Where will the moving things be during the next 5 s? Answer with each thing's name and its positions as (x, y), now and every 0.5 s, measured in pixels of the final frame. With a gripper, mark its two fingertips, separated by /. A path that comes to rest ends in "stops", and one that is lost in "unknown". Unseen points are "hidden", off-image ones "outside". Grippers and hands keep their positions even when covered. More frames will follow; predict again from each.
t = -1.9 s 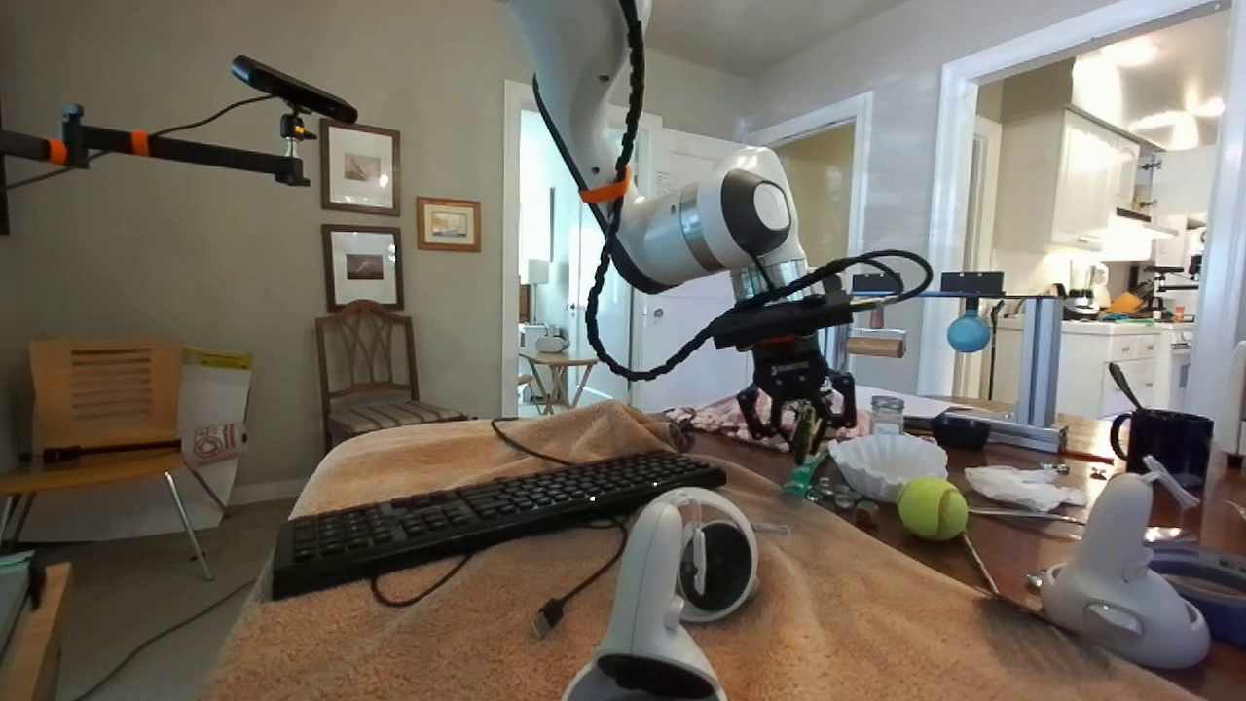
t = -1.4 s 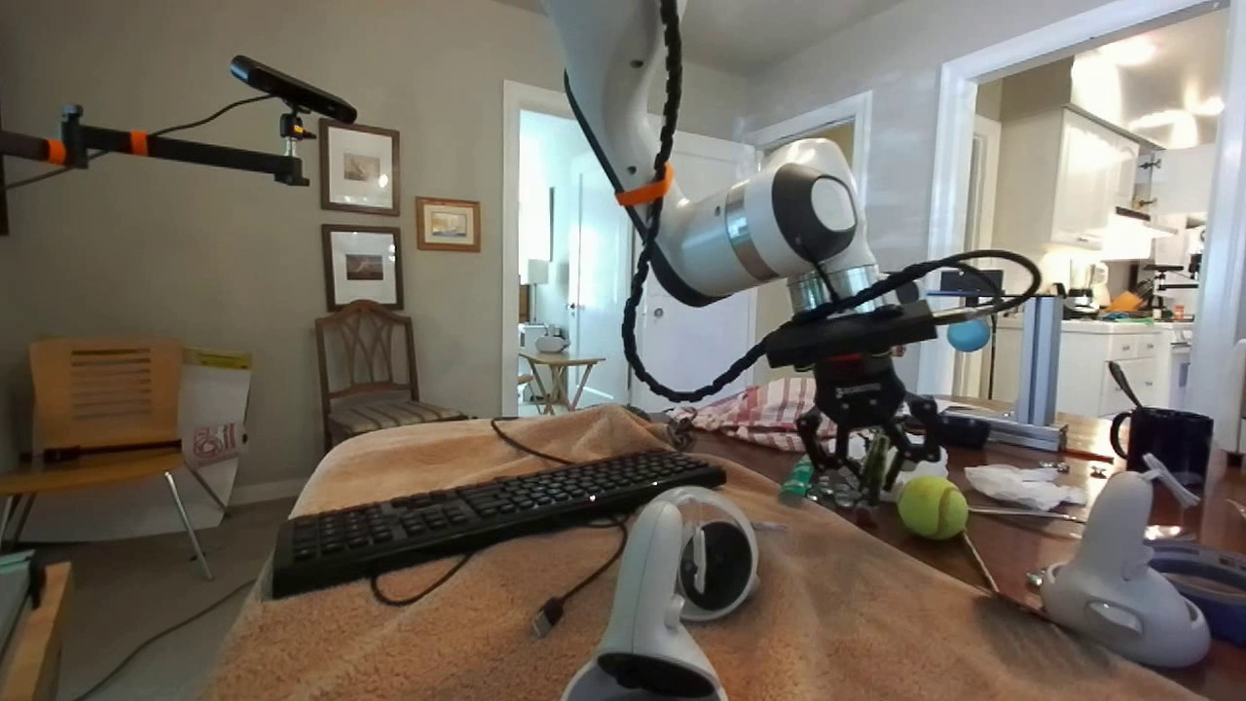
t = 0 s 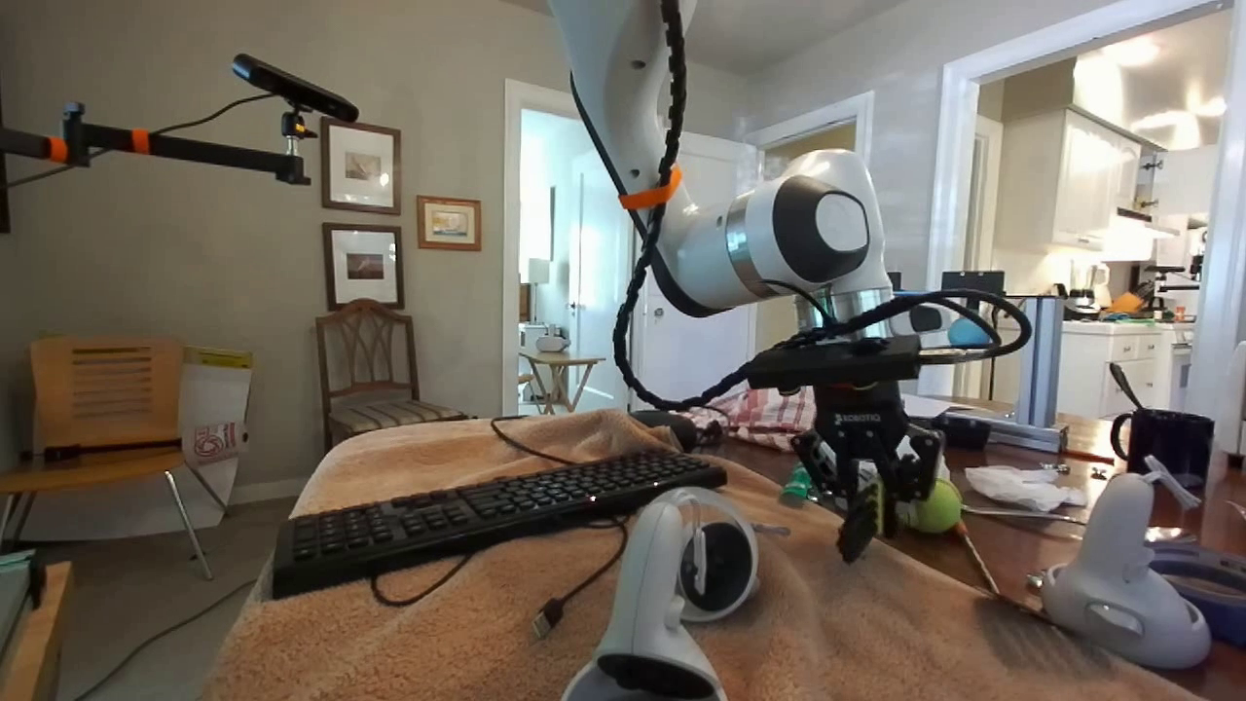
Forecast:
gripper: (892, 538)/(866, 536) (918, 468)/(841, 469) (842, 352)/(766, 363) (819, 371)/(745, 386) (820, 368)/(750, 385) (806, 362)/(739, 381) (811, 385)/(742, 402) (821, 431)/(756, 445) (823, 456)/(791, 463) (807, 446)/(806, 446) (793, 445)/(788, 446)

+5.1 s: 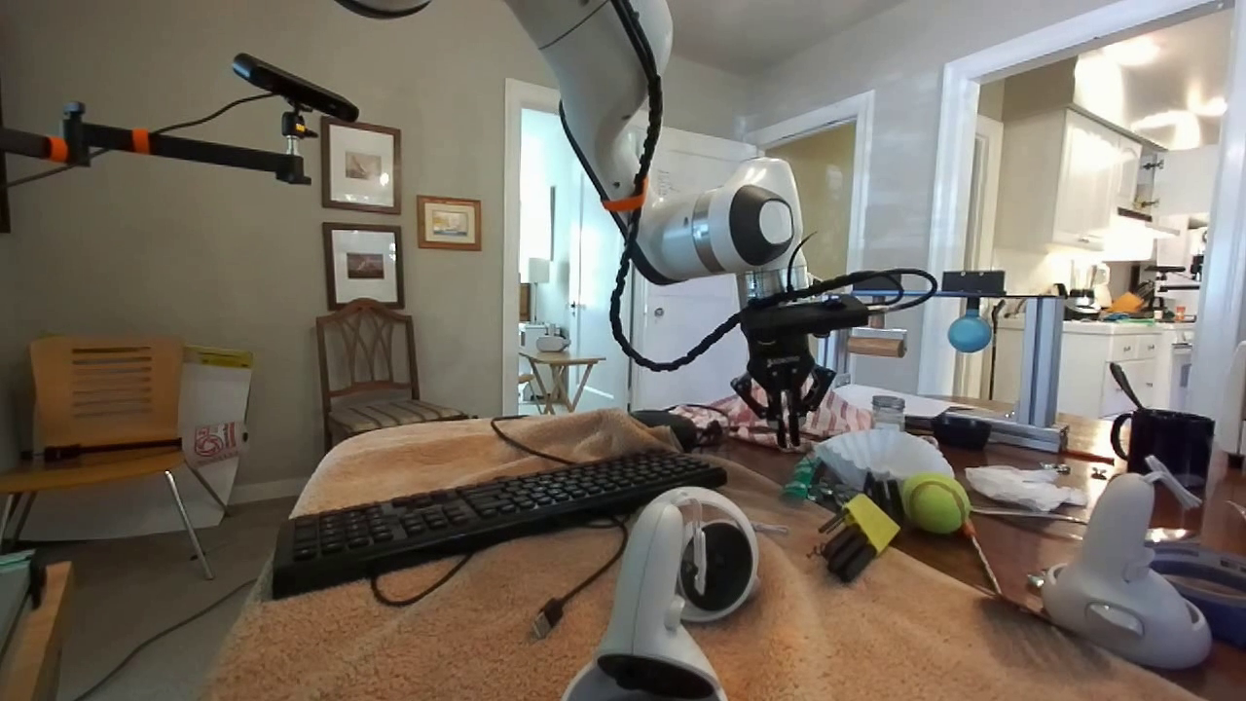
hex key set in yellow holder: (859, 534) (859, 534) (859, 534) (859, 534) (855, 532) (846, 527) (841, 511) stops
thin wire: (767, 436) (767, 436) (769, 439) (773, 441) (770, 420) (760, 376) (754, 355) (748, 357) (748, 372) (750, 388) (743, 387)
black rounded device: (666, 426) (666, 426) (666, 426) (666, 426) (669, 425) (677, 421) (684, 412) (690, 416) stops
gripper: (795, 444)/(785, 446) (810, 438)/(763, 446) (807, 452)/(763, 458) (793, 458)/(787, 459) (790, 423)/(789, 423) (764, 330)/(763, 331) (747, 296)/(746, 297) (734, 323)/(734, 324) (722, 354)/(722, 355) (764, 380)/(739, 394) (770, 362)/(719, 377)

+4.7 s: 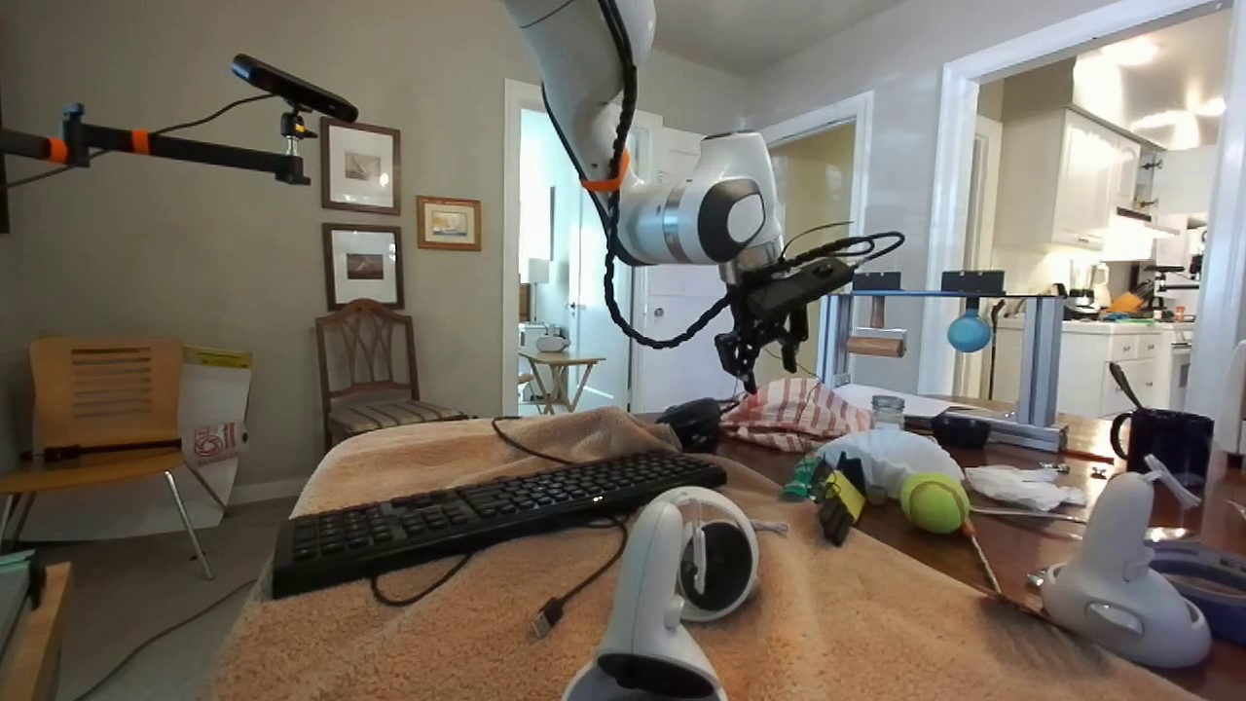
thin wire: (750, 393) (740, 384) (733, 385) (733, 399) (740, 426) (743, 444) stops
gripper: (788, 372)/(752, 391) (754, 370)/(700, 378) (771, 387)/(702, 388) (772, 411)/(695, 406) (804, 444)/(736, 453) (774, 438)/(719, 457) (767, 435)/(711, 453) (782, 416)/(725, 436) (749, 426)/(692, 443) (735, 434)/(689, 447) (722, 449)/(704, 454)

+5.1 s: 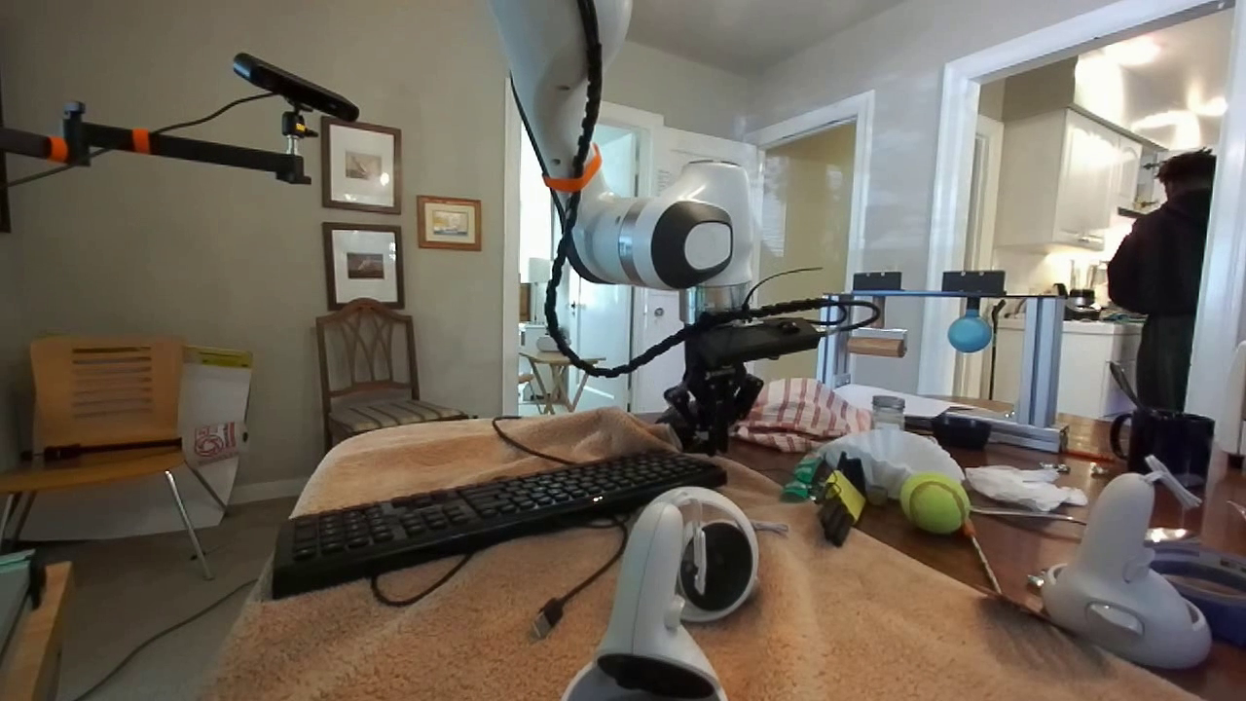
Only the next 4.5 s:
hex key set in yellow holder: (839, 504) (820, 493) (799, 479) (763, 452) (761, 449) (763, 445) (807, 430) (755, 440) stops
green and grey tool: (806, 475) (801, 471) (791, 463) (749, 434) stops
thin wire: (740, 454) (735, 421) (729, 388) (722, 352) (741, 349) (760, 345) (763, 323) (749, 341) (745, 371) (742, 399)
gripper: (721, 450)/(708, 454) (723, 437)/(723, 438) (732, 350)/(732, 351) (731, 293)/(731, 294) (755, 311)/(755, 312) (796, 308)/(796, 309) (795, 262)/(795, 262) (779, 297)/(778, 298) (771, 363)/(770, 364) (757, 382)/(750, 384)

